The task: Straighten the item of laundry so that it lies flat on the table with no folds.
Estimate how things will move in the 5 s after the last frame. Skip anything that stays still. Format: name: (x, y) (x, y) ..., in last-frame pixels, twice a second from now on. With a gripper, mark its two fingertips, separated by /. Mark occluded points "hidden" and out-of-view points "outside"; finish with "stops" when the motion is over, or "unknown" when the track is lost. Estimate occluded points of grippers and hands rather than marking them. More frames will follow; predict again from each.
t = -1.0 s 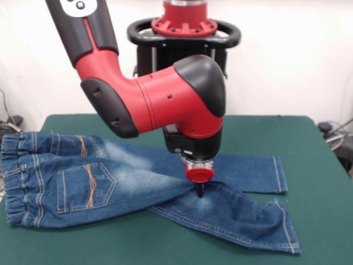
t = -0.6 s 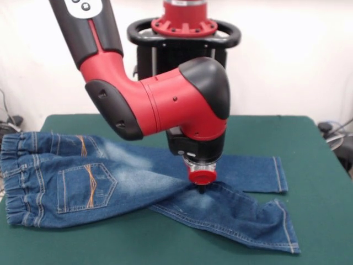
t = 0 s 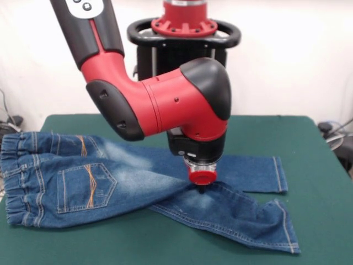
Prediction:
blue jeans: (136, 184) (135, 184) (135, 185) (134, 185) (134, 186) (133, 187) (131, 190) (127, 194) (127, 198) stops
gripper: (203, 184)/(203, 184) (202, 184)/(202, 184) (201, 184)/(201, 184) (194, 184)/(194, 184) (183, 186)/(183, 186) (181, 188)/(181, 188) (171, 204)/(171, 204) (161, 213)/(161, 213) (171, 231)/(171, 231) (182, 233)/(182, 233) (182, 231)/(182, 231)

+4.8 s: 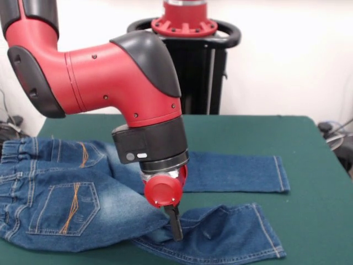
blue jeans: (127, 200) (128, 197) (129, 194) (129, 194) (128, 192) (128, 187) (129, 185) (129, 182) stops
gripper: (182, 233)/(182, 233) (185, 221)/(185, 221) (188, 193)/(188, 193) (185, 184)/(185, 184) (181, 173)/(181, 173) (177, 153)/(177, 153) (177, 147)/(177, 147) (176, 137)/(176, 137) (175, 131)/(175, 131) (185, 136)/(185, 136) (192, 146)/(192, 146)

